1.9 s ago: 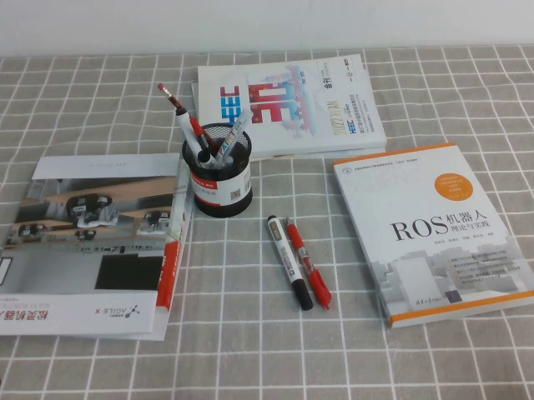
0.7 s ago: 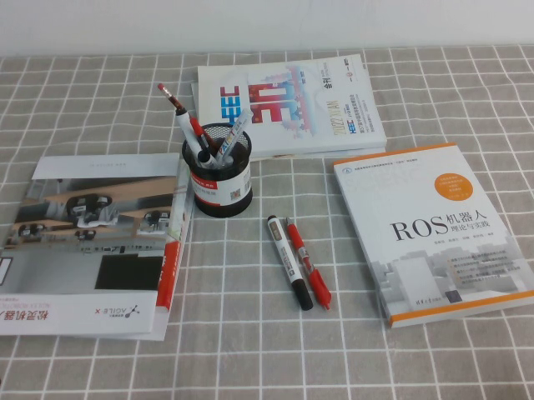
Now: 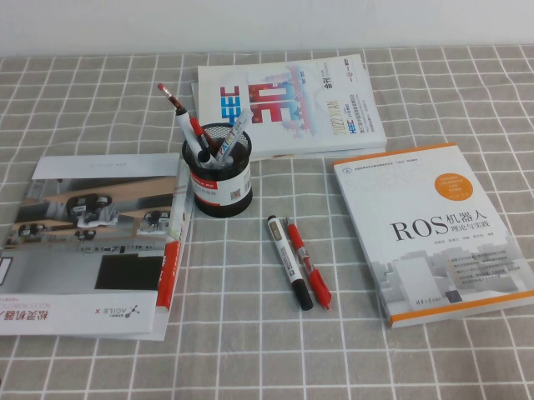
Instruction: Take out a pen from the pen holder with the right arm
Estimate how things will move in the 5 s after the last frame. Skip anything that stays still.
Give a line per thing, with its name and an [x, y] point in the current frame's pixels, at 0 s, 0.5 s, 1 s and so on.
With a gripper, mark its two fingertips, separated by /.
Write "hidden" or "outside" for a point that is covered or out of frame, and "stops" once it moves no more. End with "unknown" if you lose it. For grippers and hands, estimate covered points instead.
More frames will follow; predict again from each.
black robot gripper: outside outside outside [416, 273]/[407, 238] [320, 263]/[316, 220] [241, 232]/[241, 187] [205, 193]/[214, 141] [182, 174]/[209, 136] [186, 166]/[207, 142] [194, 160]/[204, 149] [194, 155]/[202, 146]

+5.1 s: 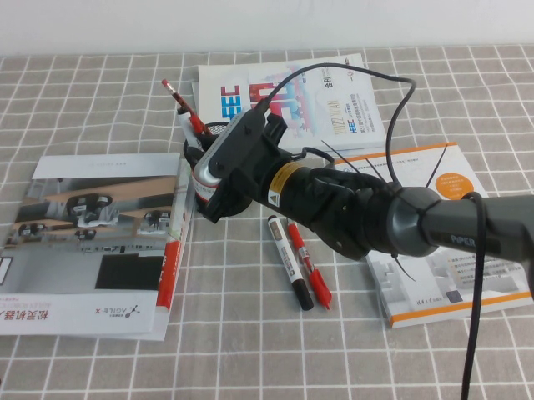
white marker with black cap: hidden hidden [206, 136] hidden [339, 246] [333, 249] [333, 252] [324, 253] stops
black robot gripper: [194, 154]/[202, 145] [191, 133]/[200, 122] [198, 92]/[208, 80] [243, 127]/[254, 120] [292, 183]/[308, 177] [306, 216]/[324, 208] [304, 227]/[321, 217] [295, 225]/[319, 217] [338, 226]/[343, 211] [393, 253]/[386, 235] [464, 320]/[460, 304]

